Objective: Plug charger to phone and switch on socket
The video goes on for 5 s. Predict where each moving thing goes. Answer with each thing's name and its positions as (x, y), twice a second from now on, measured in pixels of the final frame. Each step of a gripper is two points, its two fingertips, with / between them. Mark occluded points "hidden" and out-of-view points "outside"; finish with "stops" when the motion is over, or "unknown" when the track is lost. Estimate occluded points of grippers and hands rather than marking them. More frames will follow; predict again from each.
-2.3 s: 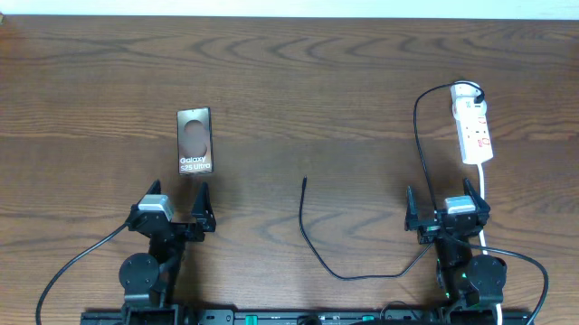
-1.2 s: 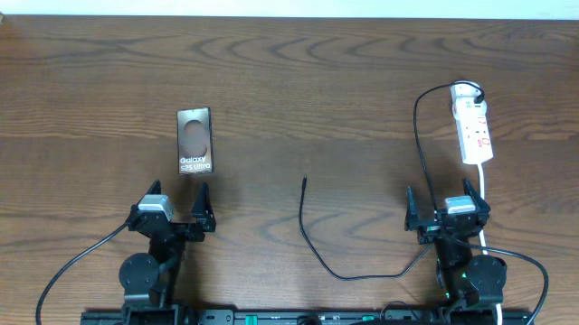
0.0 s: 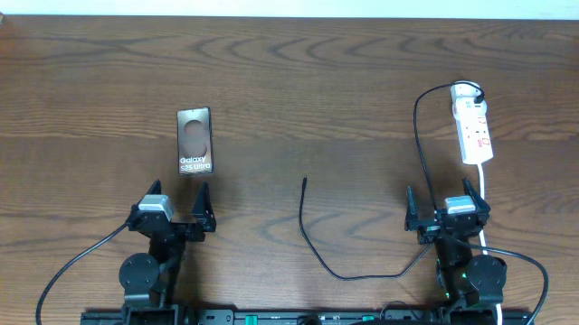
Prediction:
robot's left gripper: (164, 183)/(206, 185) (160, 177)/(204, 180) (147, 119)/(195, 114) (165, 112)/(205, 107) (165, 116)/(208, 111) (155, 134)/(200, 129) (163, 137)/(205, 132) (168, 140)/(209, 135) (172, 139)/(211, 134) (174, 137)/(213, 132) (177, 143)/(216, 138)

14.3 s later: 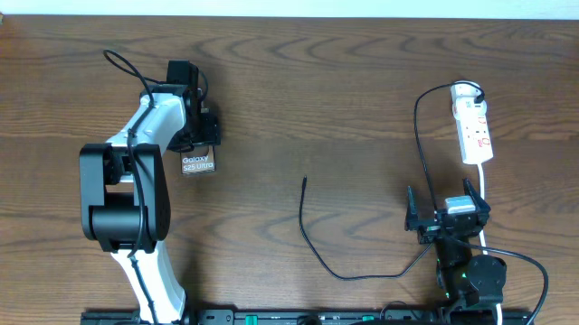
Galaxy S25 Ultra phone: (196, 141) (199, 128) (202, 114) (201, 102) (190, 95) (196, 94) (196, 93) (196, 93) (198, 107) (201, 118) (205, 130)
robot's left gripper: (184, 143)/(212, 141) (183, 142)/(211, 139) (179, 112)/(210, 108) (193, 110)/(213, 93) (188, 109)/(191, 78) (200, 108)/(194, 72) (200, 107)/(193, 71) (200, 107)/(193, 72) (198, 122)/(196, 88) (199, 134)/(203, 102) (199, 144)/(204, 112)
robot's right gripper: (410, 188)/(461, 181) (410, 188)/(461, 181) (410, 188)/(461, 181) (410, 188)/(461, 181) (410, 188)/(461, 181) (410, 188)/(461, 181) (410, 188)/(461, 181) (410, 188)/(461, 180) (416, 178)/(463, 172) (366, 108)/(393, 95) (300, 95)/(305, 97)

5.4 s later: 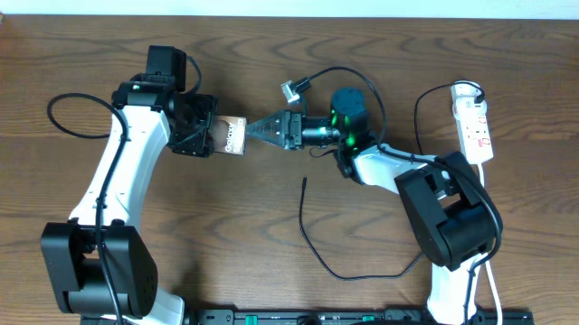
Galaxy S25 Ultra phone: (216, 134) (226, 135) (227, 136) (230, 137) (232, 138) (235, 139) (235, 139) (236, 139) (243, 136) (266, 116) (267, 90)
robot's left gripper: (209, 147)/(215, 115) (220, 149)/(228, 118) (222, 150)/(229, 119) (227, 152)/(235, 121) (227, 153)/(235, 121) (229, 153)/(238, 122) (229, 153)/(238, 122) (229, 155)/(239, 120) (230, 155)/(244, 118) (226, 137)/(244, 102) (210, 99)/(225, 65)
robot's right gripper: (248, 130)/(256, 135) (231, 140)/(243, 148) (232, 140)/(240, 146) (233, 141)/(239, 145) (234, 142)/(238, 144) (235, 142)/(237, 143) (236, 143)/(237, 143) (236, 143)/(237, 143) (242, 137)/(243, 138) (282, 117)/(282, 117) (273, 91)/(273, 92)

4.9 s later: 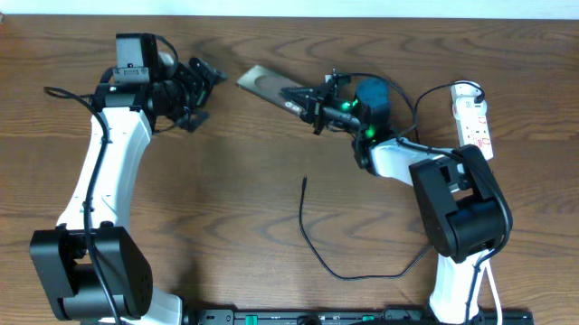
Galaxy S25 Ultra phone: (273, 91) (241, 88) (241, 86) (240, 85) (238, 86) (238, 86) (240, 84) (245, 78) (246, 78) (242, 81) (241, 81)
robot's left gripper: (209, 107)/(226, 74) (209, 89)/(224, 55) (212, 86)/(227, 55) (216, 82)/(230, 52) (216, 78)/(229, 47) (222, 72)/(232, 42) (223, 71)/(233, 44) (221, 65)/(228, 37) (222, 62)/(228, 40) (224, 59)/(228, 44) (225, 55)/(227, 49)
robot's right gripper: (280, 93)/(280, 93) (247, 92)/(246, 93) (248, 88)/(247, 89) (246, 89)/(245, 90) (244, 89)/(244, 90) (245, 90)/(244, 90) (246, 88)/(245, 89) (252, 80)/(252, 81) (252, 81)/(251, 82) (246, 85)/(245, 86) (246, 84)/(246, 85)

